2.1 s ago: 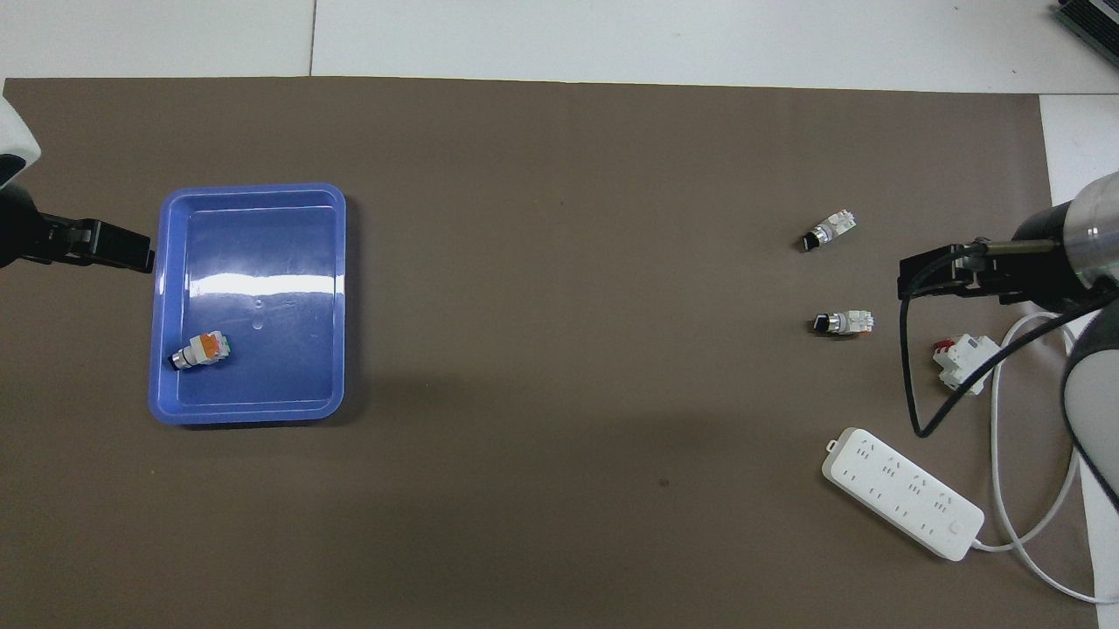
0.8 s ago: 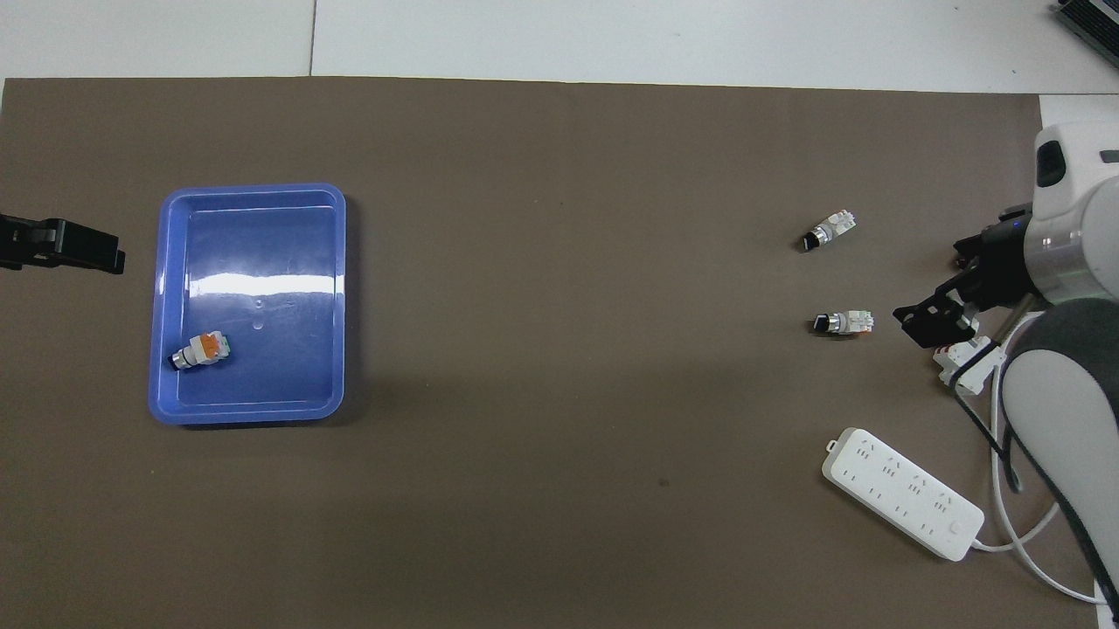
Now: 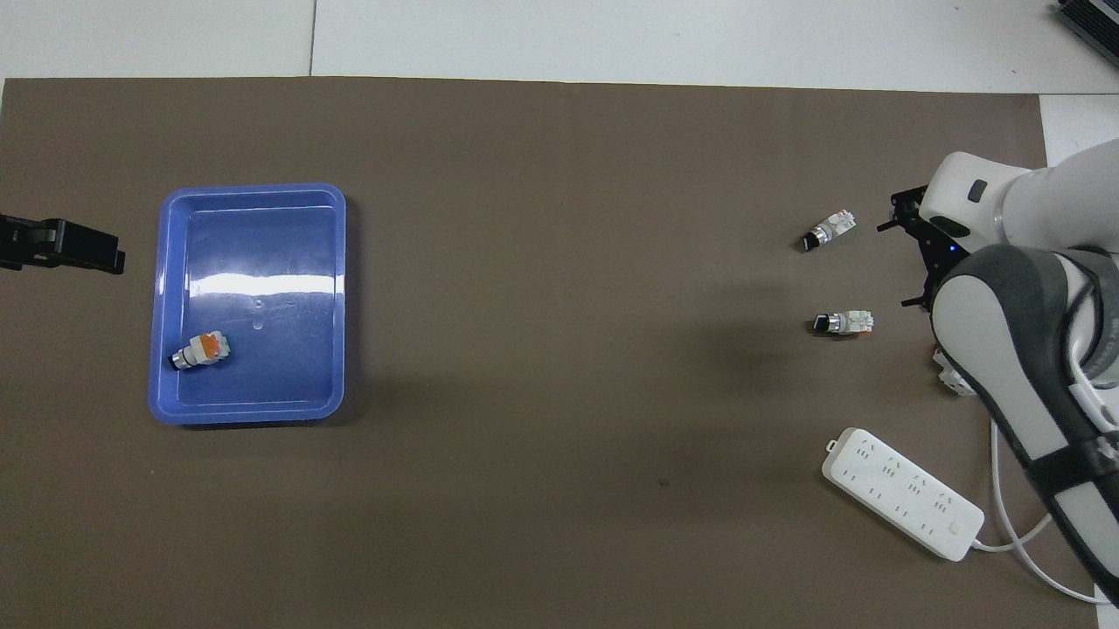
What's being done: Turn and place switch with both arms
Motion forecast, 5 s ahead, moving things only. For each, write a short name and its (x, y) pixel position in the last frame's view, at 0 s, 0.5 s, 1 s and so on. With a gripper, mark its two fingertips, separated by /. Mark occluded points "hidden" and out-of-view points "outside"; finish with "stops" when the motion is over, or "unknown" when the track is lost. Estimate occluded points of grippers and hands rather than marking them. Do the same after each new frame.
selector switch with black knob and green block: (829, 229) (829, 229) (829, 229) (829, 229) (829, 229) (832, 229) (832, 228) (786, 220) (713, 236) (654, 285) (624, 310)
robot's left gripper: (114, 262)/(18, 258) (114, 262)/(18, 258) (114, 262)/(18, 258) (114, 262)/(18, 258) (114, 262)/(17, 258) (114, 262)/(17, 258) (114, 262)/(17, 258) (114, 262)/(17, 258) (117, 263)/(21, 259) (130, 271)/(34, 265) (253, 280)/(173, 273)
robot's right gripper: (895, 227)/(918, 296) (874, 191)/(909, 250) (855, 199)/(890, 251) (845, 199)/(878, 248) (833, 204)/(860, 247) (840, 210)/(860, 242) (844, 212)/(854, 231) (799, 204)/(805, 228) (723, 221)/(729, 248) (670, 269)/(675, 299) (631, 296)/(637, 326)

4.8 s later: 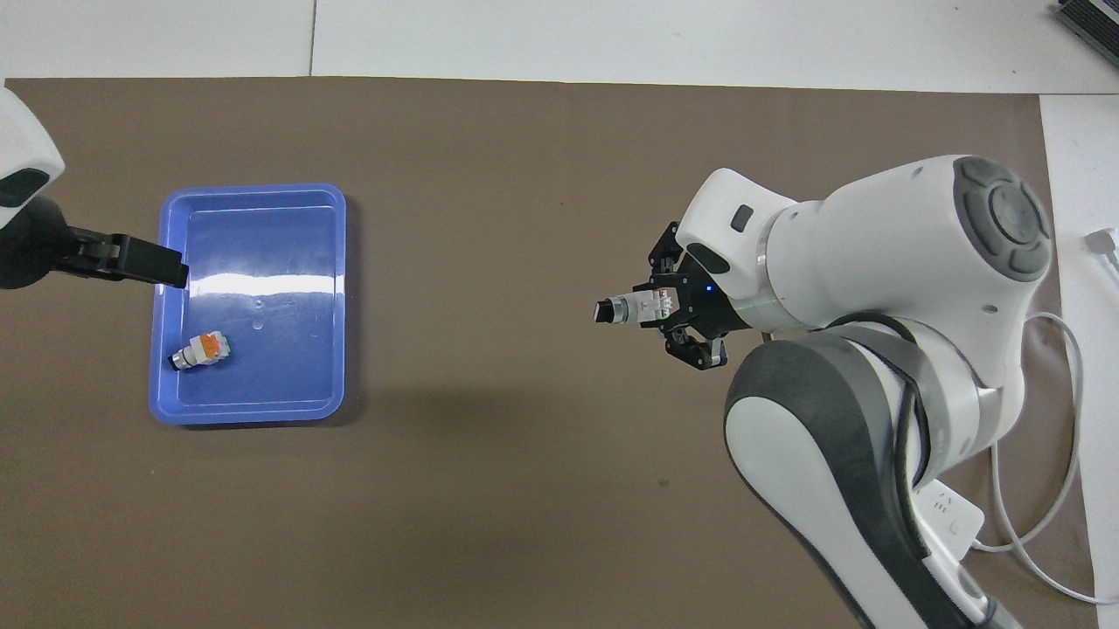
selector switch with black knob and green block: (633, 308) (616, 313) (608, 313) stops
robot's left gripper: (178, 275)/(87, 266) (326, 285)/(253, 276) (474, 310)/(410, 296) (535, 322)/(482, 304) (584, 345)/(541, 323) (590, 336)/(554, 315) (589, 332)/(562, 313) (595, 329)/(575, 313) (597, 323)/(572, 305) (589, 319)/(566, 301) (583, 328)/(558, 306)
robot's right gripper: (646, 289)/(652, 318) (627, 294)/(632, 324) (618, 292)/(623, 323) stops

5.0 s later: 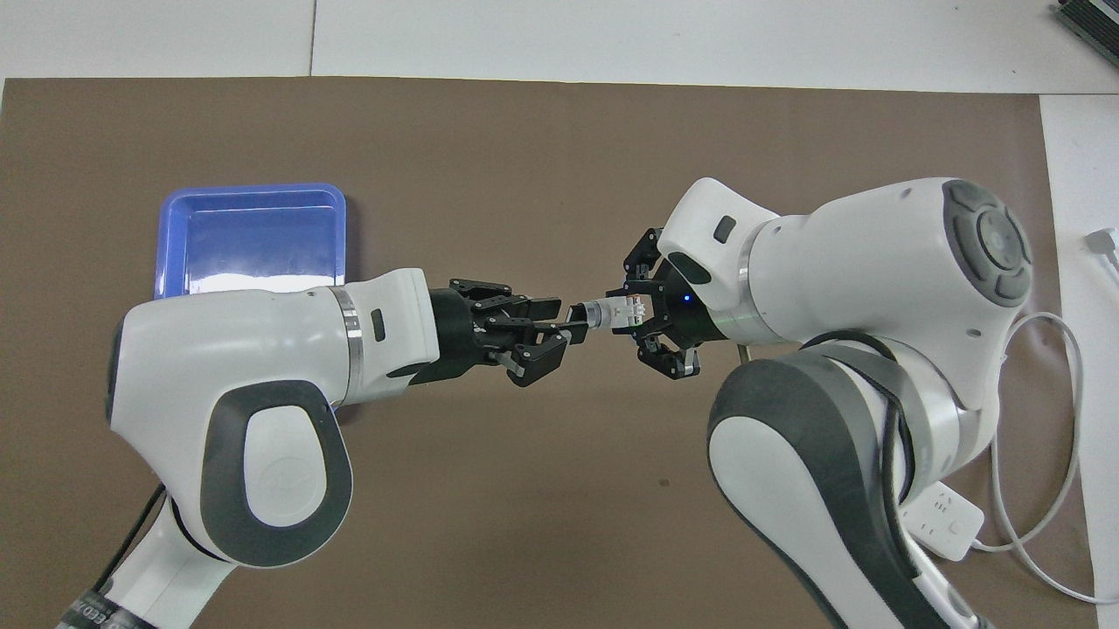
robot's left gripper: (582, 328)/(558, 306) (588, 333)/(564, 311) (592, 336)/(570, 316) (594, 338)/(573, 318) (597, 338)/(577, 319) (593, 333)/(582, 323) (591, 330)/(586, 325) (592, 331)/(587, 327) (595, 331)/(589, 330) stops

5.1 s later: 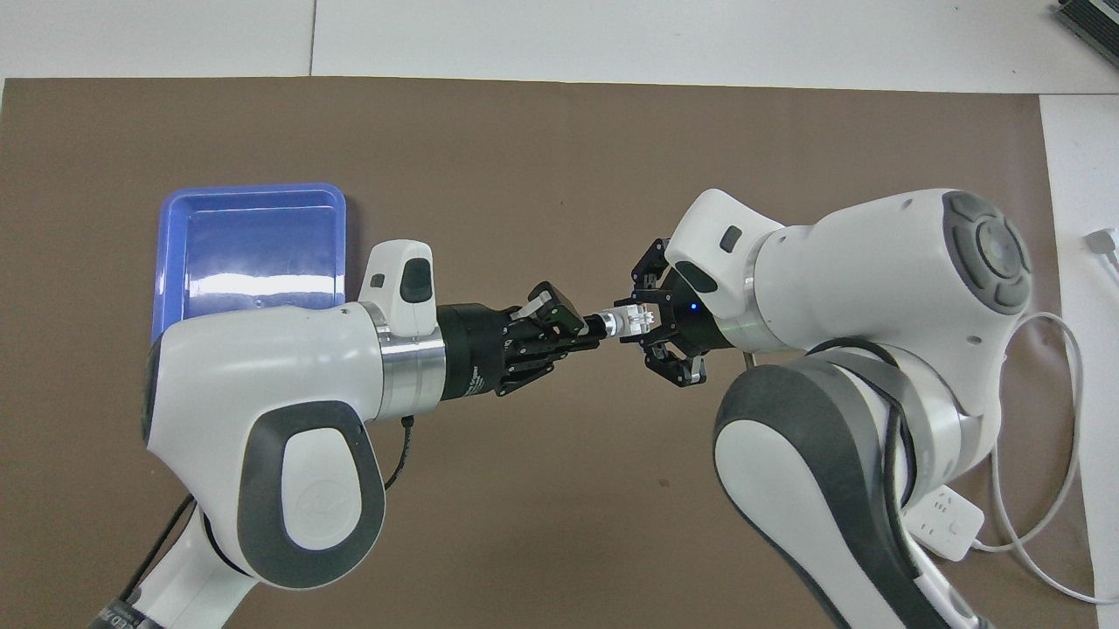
selector switch with black knob and green block: (619, 321) (615, 318) (614, 315) (612, 311) (593, 298) (546, 318) (432, 329) (322, 332) (289, 325) (304, 314) (304, 314)
robot's left gripper: (599, 327)/(595, 333) (598, 318)/(596, 326) (598, 314)/(596, 323) (597, 310)/(596, 318) (578, 292)/(577, 301) (547, 325)/(542, 331) (423, 334)/(416, 337) (294, 330)/(287, 332) (254, 335)/(229, 337) (245, 297)/(174, 300) (192, 295)/(101, 293)
robot's right gripper: (626, 304)/(630, 334) (624, 300)/(629, 330) (624, 297)/(629, 327) (624, 293)/(628, 323) (627, 267)/(638, 349) (674, 265)/(684, 350) (847, 194)/(833, 285) (928, 180)/(876, 258) (955, 189)/(877, 241) (977, 219)/(893, 252) (978, 237)/(890, 260)

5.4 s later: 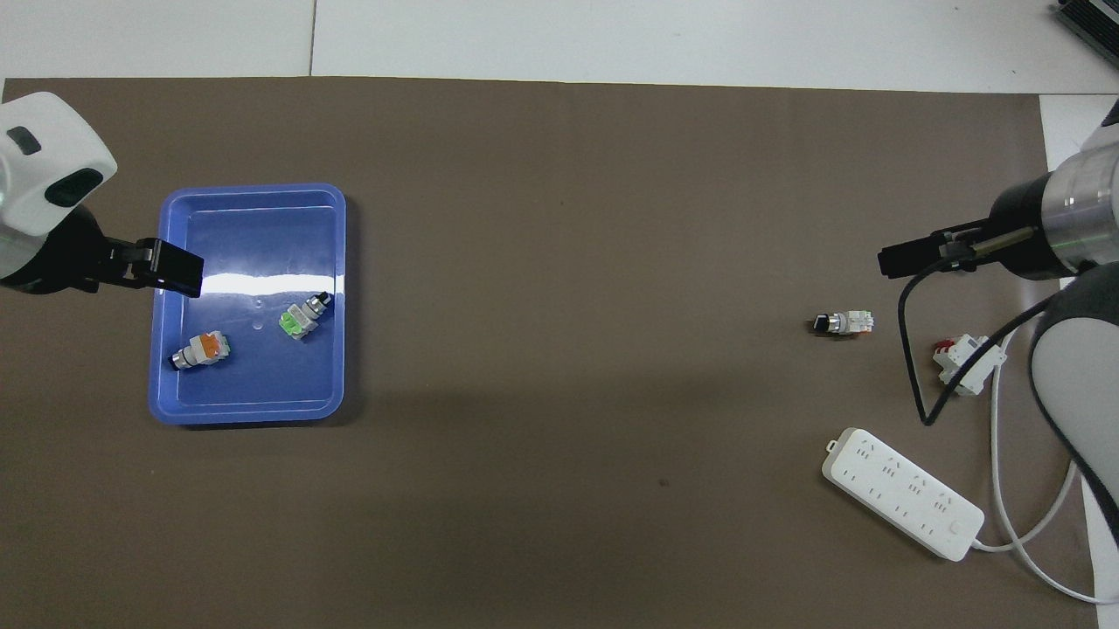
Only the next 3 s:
robot's left gripper: (193, 285)/(96, 281) (213, 276)/(123, 266) (222, 277)/(136, 267) (221, 273)/(135, 264) (217, 268)/(130, 258) (195, 264)/(108, 258) (171, 265)/(80, 258)
robot's right gripper: (978, 242)/(890, 261) (977, 258)/(887, 272) (985, 272)/(892, 276) (999, 277)/(903, 281) (1009, 281)/(912, 284) stops

